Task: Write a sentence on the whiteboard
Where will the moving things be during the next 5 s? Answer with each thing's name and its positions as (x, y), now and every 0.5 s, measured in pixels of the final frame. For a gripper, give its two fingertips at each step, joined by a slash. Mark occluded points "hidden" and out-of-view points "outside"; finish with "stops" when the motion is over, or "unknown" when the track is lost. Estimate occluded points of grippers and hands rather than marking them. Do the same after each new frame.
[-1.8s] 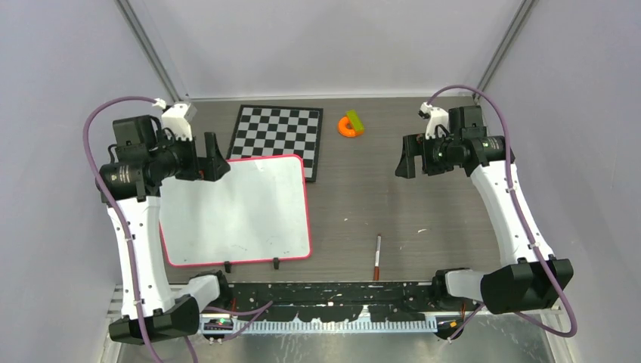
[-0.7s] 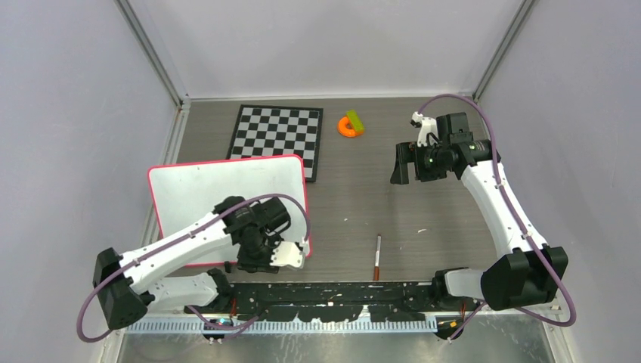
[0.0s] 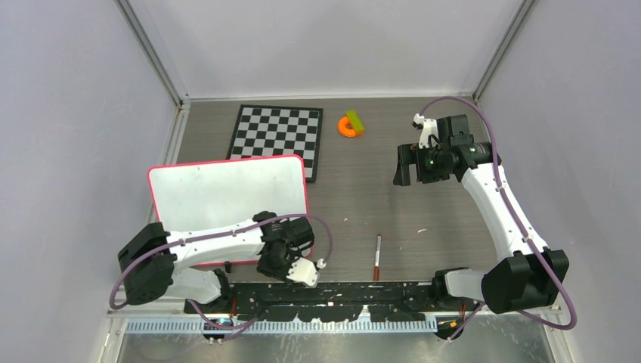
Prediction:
red-framed whiteboard: (231, 211) (230, 210) (228, 210) (228, 210) (227, 209) (253, 199) (283, 187) (312, 173) (320, 168) stops
robot's left gripper: (273, 266)/(269, 275) (301, 249)/(297, 260) (294, 246)/(279, 261) (285, 257)/(271, 263) (285, 254)/(281, 256) (301, 245)/(298, 246) (336, 232)/(333, 232) (360, 221)/(357, 221) (369, 212)/(365, 213) (390, 205)/(368, 211) (385, 197)/(366, 214)
robot's right gripper: (395, 182)/(420, 178) (395, 182)/(421, 178) (396, 182)/(421, 178) (397, 182)/(423, 178) (401, 181)/(427, 176) (412, 175)/(439, 174) (432, 172)/(458, 175) (443, 175)/(468, 178) (445, 177)/(469, 180) (444, 174)/(468, 177) (440, 170)/(460, 171)

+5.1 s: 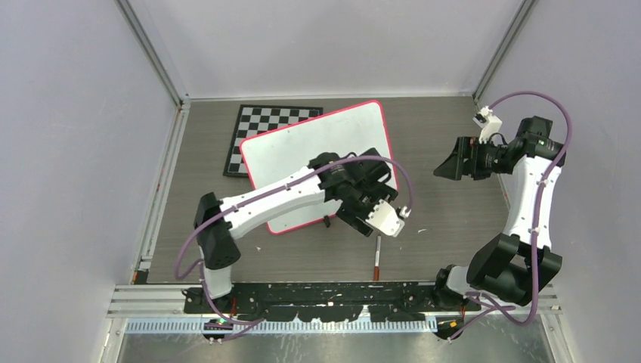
white marker pen: (378, 257) (378, 257) (378, 257) (378, 257) (379, 259) (373, 252) (360, 240) (348, 227) (338, 218) (336, 217) (328, 211)
red marker cap: (377, 274) (377, 274) (377, 274) (377, 274) (373, 273) (357, 259) (344, 242) (332, 226) (322, 214) (319, 213) (311, 207)
robot's left gripper: (373, 196)/(357, 219) (317, 172)/(321, 199) (265, 171)/(279, 191) (257, 178)/(271, 193) (259, 175)/(272, 188) (260, 170)/(272, 182) (269, 177)/(281, 186) (298, 199)/(306, 206) (312, 210)/(317, 216) (320, 216)/(321, 217) (312, 210)/(312, 210)
robot's right gripper: (435, 172)/(454, 170) (399, 234)/(402, 207) (387, 255)/(379, 229) (389, 256)/(375, 235) (387, 253)/(381, 244) (386, 250)/(386, 249) (372, 231)/(372, 231) (363, 219)/(363, 218) (355, 223)/(355, 222) (350, 222)/(350, 221) (347, 225)/(354, 200)

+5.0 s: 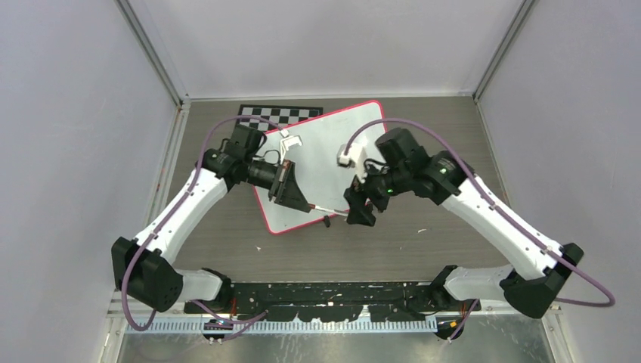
white marker pen: (325, 210) (312, 208) (311, 201) (318, 181) (324, 178) (328, 185) (330, 185) (330, 181) (330, 180) (330, 179) (342, 174)
red marker cap: (309, 206) (292, 206) (291, 201) (297, 184) (303, 181) (306, 187) (309, 186) (309, 183) (309, 183) (310, 182) hidden
robot's left gripper: (310, 208)/(310, 209) (292, 207)/(292, 208) (292, 202)/(293, 203) (300, 183)/(300, 184) (303, 180)/(303, 181) (308, 189)/(308, 190) (310, 187)/(310, 188) (312, 185)/(312, 186) (312, 186)/(312, 187) (312, 186)/(312, 187) (300, 181)/(301, 182)
robot's right gripper: (348, 221)/(356, 198) (353, 207)/(365, 189) (338, 198)/(347, 186) (325, 180)/(328, 176) (323, 177)/(324, 176) (322, 182)/(324, 181) (325, 191)/(328, 187) (326, 190)/(327, 189) (324, 184)/(325, 183) (325, 184)/(325, 183) (362, 151)/(363, 151)

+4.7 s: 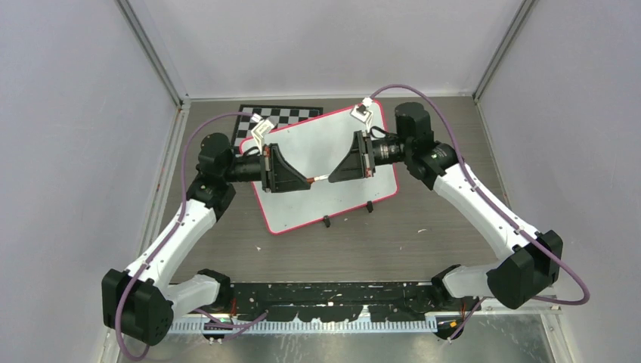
white marker pen: (329, 176) (355, 171) (381, 166) (404, 161) (404, 156) (395, 148) (354, 162) (330, 172) (320, 174) (314, 180) (312, 189)
red marker cap: (307, 180) hidden hidden hidden (306, 242) (307, 235) stops
robot's left gripper: (309, 182)/(309, 183) (315, 200)/(315, 202) (308, 247)/(308, 250) (308, 244)/(308, 247) (310, 238)/(311, 251) (273, 165)/(292, 191) (222, 171)/(249, 172) (222, 172)/(244, 165) (227, 171)/(248, 167) (235, 172)/(252, 168) (240, 179)/(255, 175)
robot's right gripper: (330, 178)/(331, 178) (378, 149)/(379, 150) (395, 164)/(397, 164) (399, 164)/(402, 164) (400, 158)/(403, 158) (392, 150)/(394, 150) (348, 161)/(350, 159) (324, 174)/(326, 171) (313, 170)/(316, 167) (311, 182)/(313, 179) (310, 194)/(312, 191)

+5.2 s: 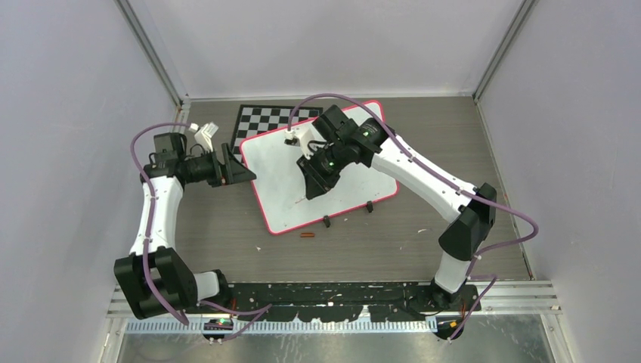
red-framed whiteboard: (322, 166) (322, 166) (322, 166) (322, 166) (322, 166) (333, 165) (358, 175) (367, 177) (375, 171) stops
white marker pen: (311, 194) (305, 179) (298, 169) (292, 167) (287, 164) (296, 169) (313, 177) (324, 176) (328, 177) (335, 177) (331, 173)
robot's left gripper: (243, 178)/(255, 175) (249, 174)/(259, 172) (247, 166)/(256, 164) (243, 165)/(251, 162) (248, 156)/(252, 155) (265, 154)/(266, 154) (288, 164)/(288, 164) (297, 164)/(297, 164) (308, 158)/(308, 158) (301, 162)/(305, 164) (301, 163)/(304, 165)
robot's right gripper: (309, 197)/(310, 194) (301, 181)/(303, 178) (295, 172)/(297, 169) (289, 170)/(290, 167) (282, 167)/(284, 164) (293, 172)/(295, 169) (310, 181)/(311, 178) (323, 178)/(325, 175) (325, 180)/(327, 178) (333, 180)/(335, 177) (327, 175)/(329, 172)

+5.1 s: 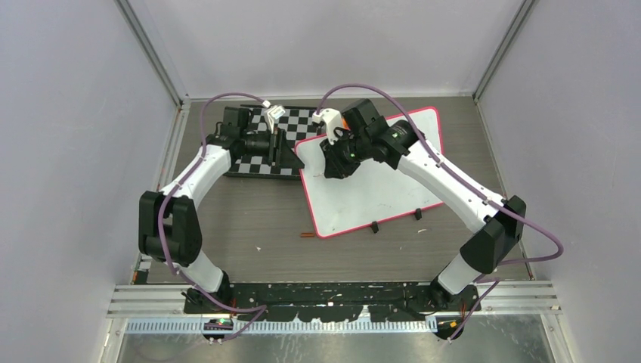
white marker pen: (330, 172) (328, 171) (327, 171) (327, 166) (327, 159) (328, 156) (330, 163) (332, 166) (334, 152) (337, 162) (337, 161)
robot's right gripper: (326, 175)/(329, 172) (324, 175)/(326, 172) (323, 173)/(325, 171) (322, 173)/(325, 171) (321, 166)/(323, 163) (322, 155)/(324, 152) (325, 162)/(327, 160) (328, 169)/(330, 166) (328, 151)/(331, 149) (332, 163)/(334, 161) (332, 162)/(334, 160)

